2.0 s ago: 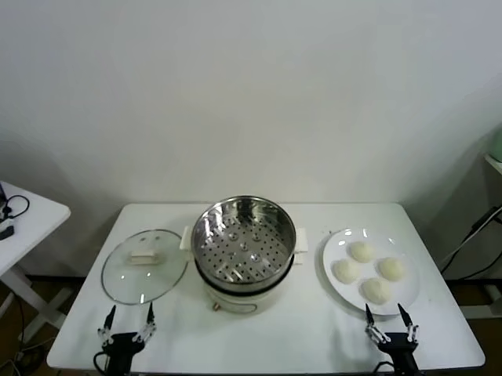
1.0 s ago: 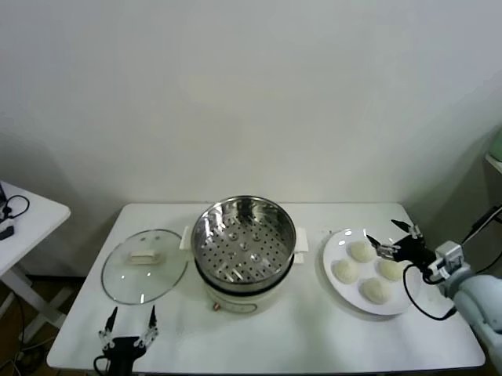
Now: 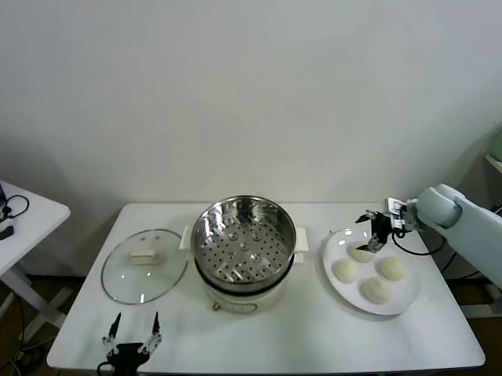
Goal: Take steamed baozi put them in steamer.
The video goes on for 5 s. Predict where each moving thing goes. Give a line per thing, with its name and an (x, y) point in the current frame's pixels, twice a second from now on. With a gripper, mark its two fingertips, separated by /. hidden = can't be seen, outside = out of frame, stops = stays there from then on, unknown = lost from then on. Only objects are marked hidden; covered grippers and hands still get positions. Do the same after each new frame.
white baozi: (361, 251) (361, 251) (360, 251) (360, 251) (357, 245) (341, 216) (286, 195) (254, 215) (248, 223) (245, 221) (245, 221)
robot's right gripper: (358, 227)/(360, 254) (357, 235)/(365, 260) (359, 237)/(370, 261) (359, 242)/(370, 263) (358, 239)/(366, 254) (334, 194)/(345, 209) (262, 192)/(281, 203) (242, 216)/(262, 219) (237, 221)/(257, 223) (232, 217)/(257, 221) (239, 209)/(267, 218)

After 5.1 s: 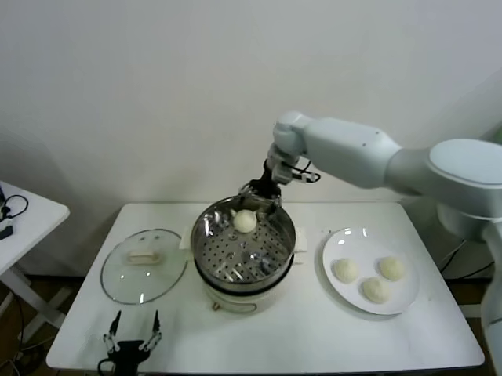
white baozi: (345, 270) (345, 270) (345, 270) (345, 270) (344, 270) (342, 268) (338, 244) (306, 211) (244, 210) (224, 229) (221, 241)
robot's left gripper: (121, 311)/(156, 310) (117, 311)/(154, 310) (116, 312)/(152, 310) (111, 314)/(147, 312) stops
robot's right gripper: (246, 207)/(274, 217) (309, 201)/(331, 223) (351, 227)/(361, 254) (341, 249)/(348, 275) (341, 257)/(347, 283) (342, 262)/(346, 279) (339, 237)/(345, 254) (294, 185)/(299, 204) (231, 198)/(236, 218) (220, 224)/(225, 242) (216, 232)/(221, 252)

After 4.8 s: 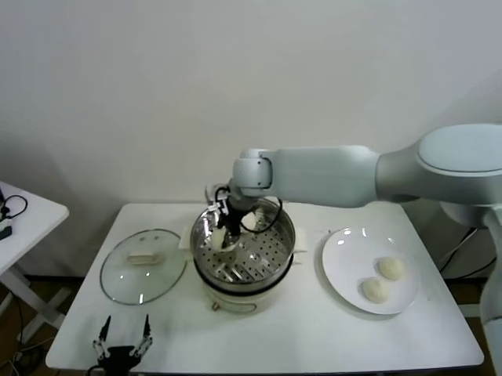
white baozi: (376, 290) (376, 290) (376, 290) (376, 290) (376, 290) (376, 290) (375, 288) (369, 270) (346, 252) (300, 253) (255, 253)
robot's right gripper: (218, 232)/(223, 250) (216, 228)/(222, 255) (254, 214)/(263, 242) (341, 225)/(355, 254) (372, 261)/(386, 291) (372, 273)/(384, 302) (371, 275)/(381, 302) (366, 273)/(376, 296) (342, 215)/(356, 237) (275, 213)/(299, 230) (242, 250)/(267, 258)

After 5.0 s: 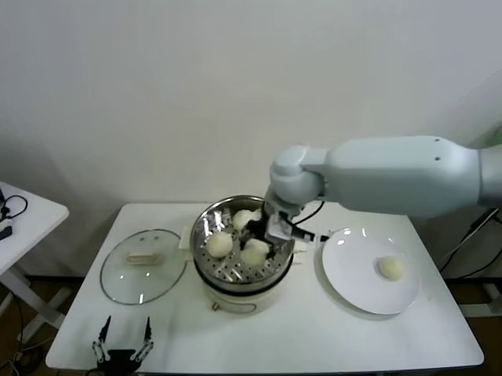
white baozi: (255, 253) (247, 259) (239, 264) stops
white baozi: (391, 268) (391, 268) (391, 268) (391, 268) (391, 268) (391, 268) (391, 268) (391, 268) (391, 267) (386, 256) (345, 242)
robot's right gripper: (242, 250)/(267, 258) (228, 263)/(253, 269) (223, 262)/(255, 269) (266, 229)/(295, 243) (346, 214)/(367, 238) (389, 237)/(406, 263) (394, 253)/(408, 279) (390, 256)/(402, 282) (390, 258)/(400, 280) (387, 253)/(395, 273) (357, 215)/(366, 236)

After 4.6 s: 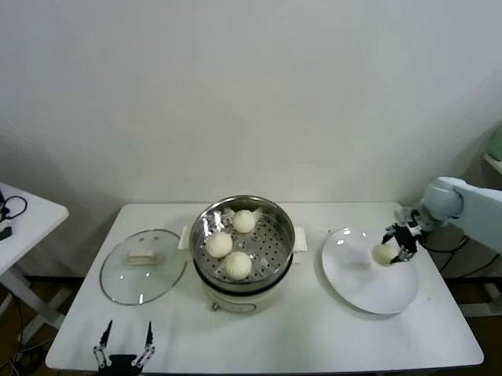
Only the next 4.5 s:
white baozi: (384, 254) (335, 238) (285, 223) (272, 227) (267, 236) (264, 242) stops
robot's left gripper: (112, 320)/(150, 321) (113, 321)/(151, 321) (115, 318)/(153, 319) (114, 318)/(152, 319) (114, 318)/(152, 319) (113, 317)/(151, 317) (114, 314)/(151, 314) (115, 314)/(152, 315) (116, 313)/(153, 313) (118, 310)/(155, 311)
robot's right gripper: (384, 248)/(392, 267) (347, 210)/(357, 231) (288, 203)/(296, 227) (266, 219)/(272, 241) (267, 230)/(273, 251) (262, 225)/(269, 253) (265, 206)/(267, 235) (270, 178)/(262, 207) (312, 175)/(294, 199) (352, 214)/(326, 231)

